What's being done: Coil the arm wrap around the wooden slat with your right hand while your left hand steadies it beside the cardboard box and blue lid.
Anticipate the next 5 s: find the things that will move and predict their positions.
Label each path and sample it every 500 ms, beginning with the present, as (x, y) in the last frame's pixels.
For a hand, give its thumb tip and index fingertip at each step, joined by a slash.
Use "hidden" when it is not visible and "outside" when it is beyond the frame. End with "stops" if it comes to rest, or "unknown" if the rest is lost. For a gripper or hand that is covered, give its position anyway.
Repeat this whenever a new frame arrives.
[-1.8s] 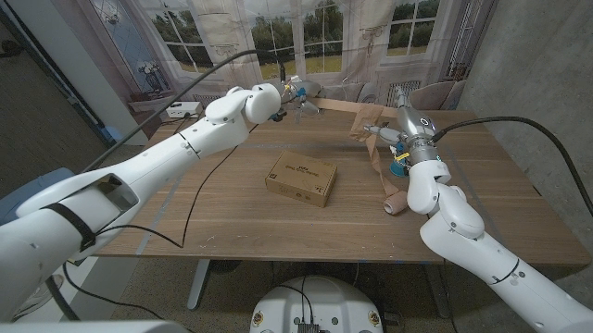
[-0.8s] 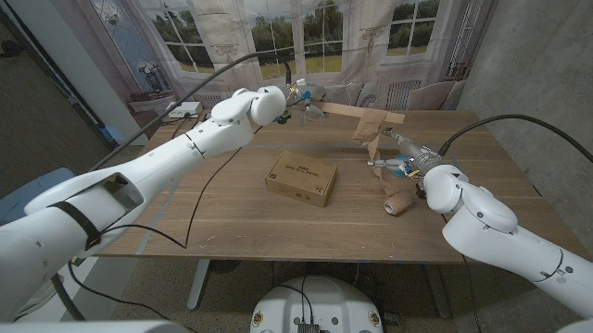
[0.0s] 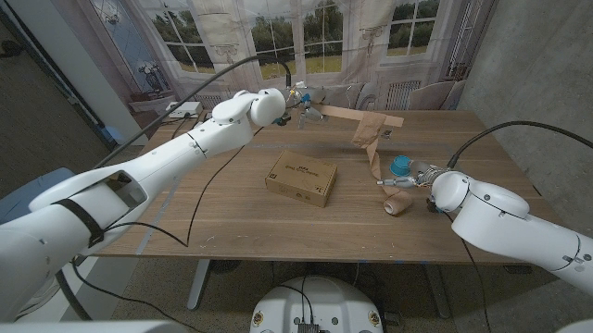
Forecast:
wooden slat hanger with metal clips: (357, 115) (356, 115) (355, 115) (354, 115) (355, 114) (356, 114) (359, 112) (365, 110) (374, 112) (379, 118) (380, 123)
tan elastic arm wrap: (378, 163) (377, 163) (374, 162) (370, 160) (371, 157) (377, 147) (393, 135) (405, 129) (407, 125) (402, 119) (391, 111)
left robot hand: (323, 117)/(324, 102) (322, 117)/(323, 102) (322, 117)/(322, 102) (321, 117)/(322, 101) (322, 117)/(323, 101) (322, 117)/(324, 101) (325, 115)/(326, 100) (330, 114)/(331, 98) (337, 116)/(339, 100) (343, 120)/(345, 104) (347, 125)/(349, 108)
right robot hand: (377, 182)/(408, 164) (369, 203)/(400, 189) (371, 209)/(388, 193) (367, 216)/(382, 199) (369, 209)/(383, 191) (380, 183)/(397, 164) (405, 158)/(424, 138) (418, 147)/(440, 129) (414, 139)/(434, 118) (403, 128)/(420, 102) (387, 115)/(401, 88)

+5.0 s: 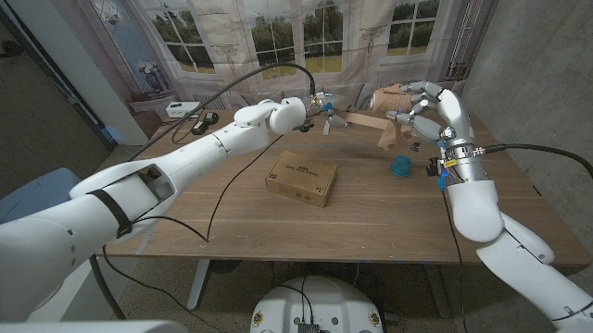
wooden slat hanger with metal clips: (380, 123) (379, 121) (378, 118) (377, 116) (378, 111) (382, 107) (382, 104) (380, 109) (382, 99) (381, 91) (380, 88)
tan elastic arm wrap: (391, 111) (386, 97) (388, 93) (393, 93) (397, 93) (399, 97) (401, 98) (399, 101) (398, 97) stops
left robot hand: (347, 125)/(349, 108) (347, 124)/(349, 107) (345, 121)/(347, 105) (343, 119)/(345, 103) (342, 117)/(344, 100) (343, 116)/(346, 98) (340, 113)/(344, 96) (339, 114)/(343, 98) (340, 110)/(343, 93) (341, 105)/(341, 89) (341, 103)/(340, 87)
right robot hand: (387, 115)/(401, 88) (379, 93)/(391, 67) (382, 82)/(395, 59) (387, 76)/(400, 56) (396, 79)/(410, 61) (403, 87)/(417, 70) (410, 92)/(423, 80) (411, 92)/(422, 80) (415, 99)/(421, 85) (413, 105)/(419, 94) (404, 111)/(413, 100)

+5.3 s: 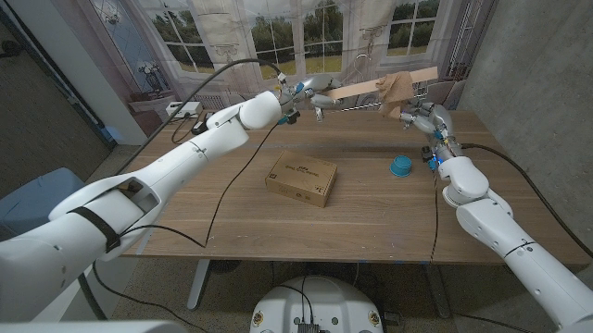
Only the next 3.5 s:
tan elastic arm wrap: (395, 94) (392, 98) (392, 102) (392, 103) stops
right robot hand: (399, 116)/(409, 105) (394, 125)/(404, 112) (392, 132)/(402, 118) (394, 136)/(402, 122) (398, 139)/(403, 125) stops

